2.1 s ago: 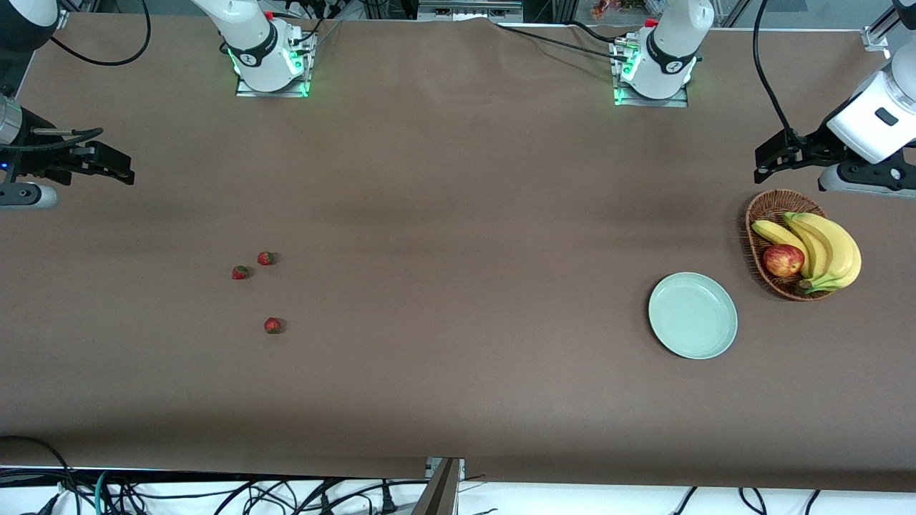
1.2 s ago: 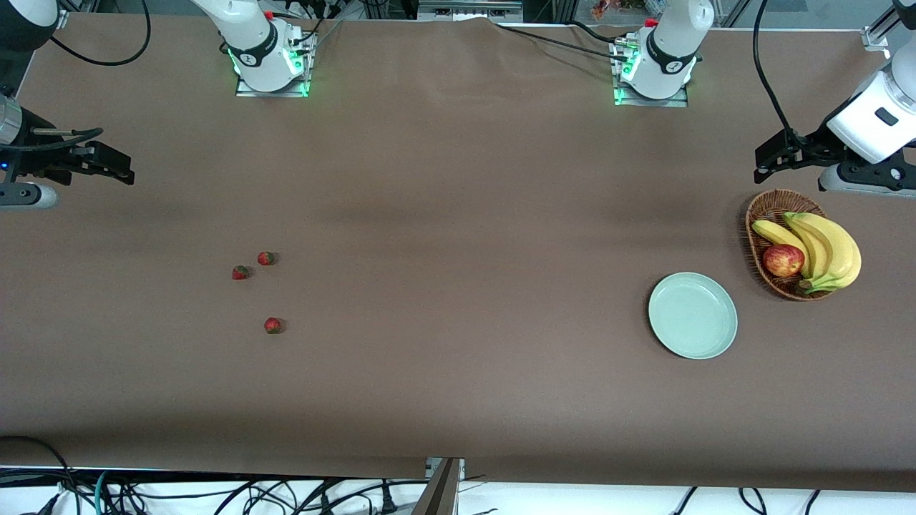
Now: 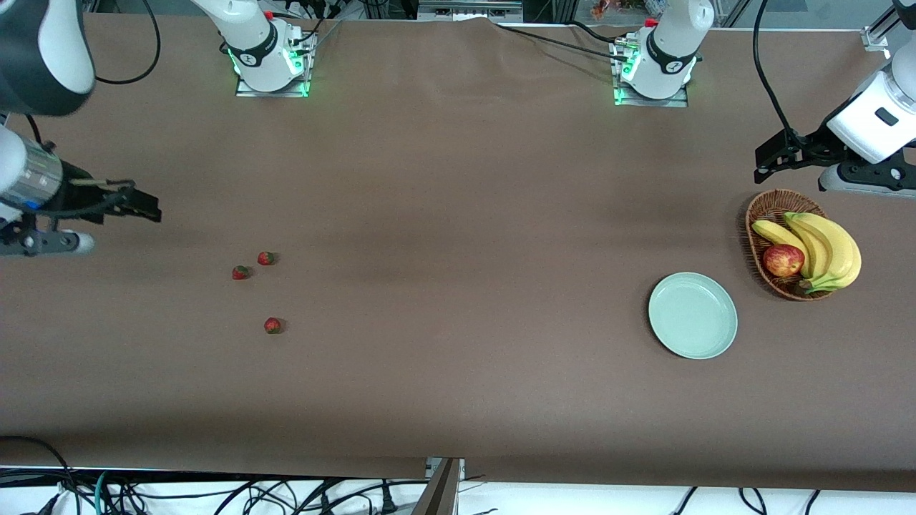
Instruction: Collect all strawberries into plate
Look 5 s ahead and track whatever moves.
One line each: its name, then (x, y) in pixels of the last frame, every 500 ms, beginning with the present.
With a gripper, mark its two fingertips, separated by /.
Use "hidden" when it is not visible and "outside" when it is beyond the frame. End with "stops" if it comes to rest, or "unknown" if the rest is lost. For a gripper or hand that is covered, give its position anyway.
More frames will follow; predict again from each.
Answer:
robot's right gripper: (105, 219)/(157, 217) (185, 277)/(230, 272) (234, 309)/(274, 303) (247, 326)/(285, 320) (254, 327)/(291, 322) (269, 326)/(282, 324) (310, 326)/(323, 325) (428, 311)/(441, 313) (506, 276)/(518, 276) (515, 264)/(543, 263) (430, 312)/(471, 312)

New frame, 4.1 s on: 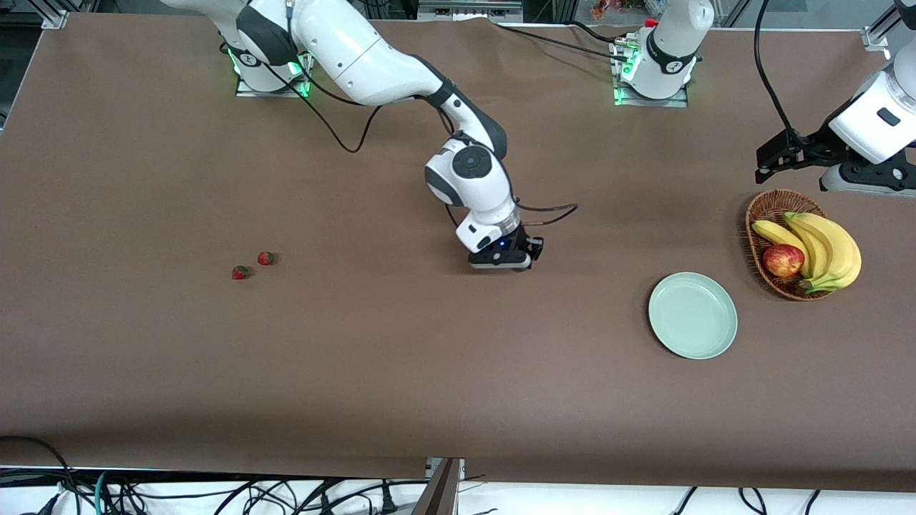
red strawberry: (240, 272) hidden hidden hidden hidden (240, 272) (240, 272) (240, 272) (238, 276) (267, 297) (369, 300)
robot's left gripper: (758, 179)/(816, 185) (758, 179)/(816, 185) (718, 182)/(771, 191) (628, 242)/(673, 246) (543, 260)/(583, 255) (516, 260)/(552, 251) (507, 261)/(541, 251) (513, 260)/(533, 254) (543, 266)/(555, 262) (620, 275)/(633, 273) (684, 283)/(698, 285)
robot's right gripper: (517, 266)/(530, 266) (501, 273)/(536, 273) (400, 320)/(441, 318) (295, 336)/(336, 330) (222, 319)/(264, 313) (211, 295)/(250, 290) (217, 279)/(255, 275) (222, 274)/(249, 272) (230, 273)/(244, 272) (248, 303)/(262, 302) (362, 305)/(375, 307)

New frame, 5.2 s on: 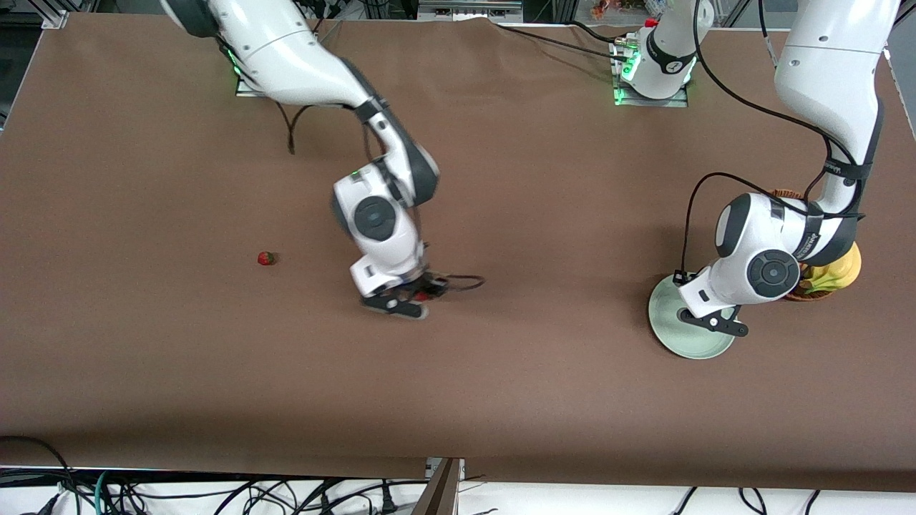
red strawberry: (422, 295) (454, 278) (486, 261) (518, 245) hidden hidden hidden hidden hidden hidden hidden
red strawberry: (266, 259) (266, 259) (266, 259) (266, 259) (266, 259) (266, 259) (266, 259) (266, 259) (266, 259) (278, 265) (317, 284)
robot's left gripper: (685, 285)/(699, 288) (685, 286)/(708, 294) (682, 287)/(721, 300) (633, 282)/(672, 285) (539, 253)/(577, 246) (506, 242)/(541, 232) (510, 247)/(538, 239) (517, 245)/(529, 242) (547, 256)/(560, 253) (624, 276)/(638, 278) (676, 286)/(689, 292)
robot's right gripper: (415, 293)/(429, 297) (511, 260)/(525, 261) (506, 255)/(536, 257) (408, 294)/(450, 294) (275, 312)/(318, 307) (225, 294)/(266, 293) (231, 268)/(269, 269) (242, 259)/(279, 263) (253, 258)/(280, 262) (260, 258)/(273, 260) (272, 277)/(285, 279)

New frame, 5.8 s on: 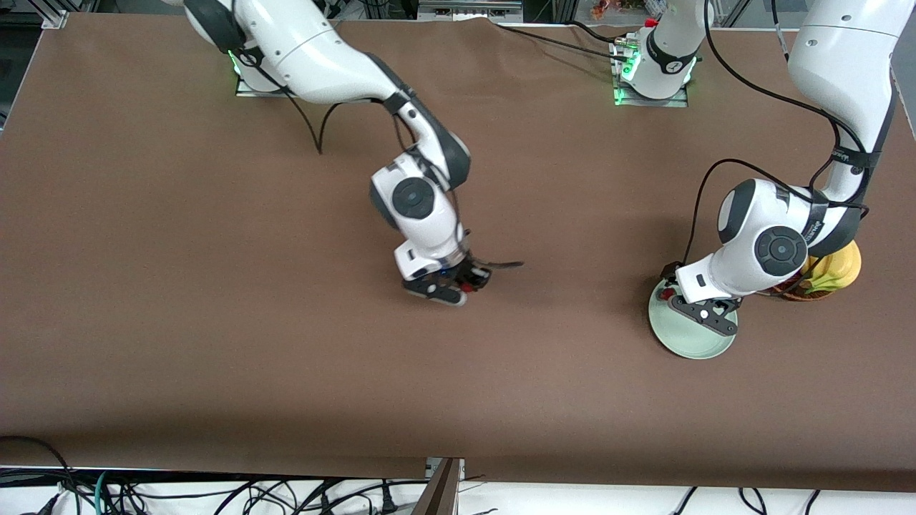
red strawberry: (468, 285) (525, 259) (522, 240) (521, 242) hidden hidden hidden hidden hidden hidden (689, 322)
robot's left gripper: (669, 283)/(706, 302) (640, 278)/(679, 291) (616, 276)/(655, 281) (554, 264)/(591, 258) (509, 246)/(545, 238) (505, 244)/(538, 237) (513, 245)/(529, 241) (548, 260)/(562, 257) (617, 280)/(632, 280) (682, 295)/(697, 301) (685, 298)/(719, 316)
robot's right gripper: (463, 285)/(476, 288) (519, 260)/(536, 262) (472, 278)/(511, 280) (348, 311)/(392, 308) (227, 299)/(276, 295) (137, 254)/(190, 253) (84, 182)/(141, 184) (79, 168)/(137, 169) stops

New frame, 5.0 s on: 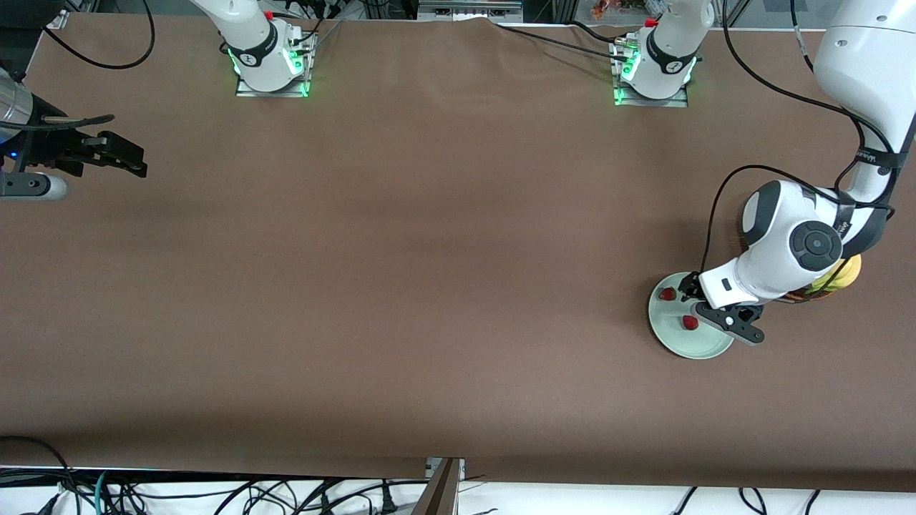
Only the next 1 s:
red strawberry: (690, 322) (667, 326) (670, 326)
robot's left gripper: (686, 299)/(719, 315) (684, 259)/(731, 275) (740, 208)/(800, 215)

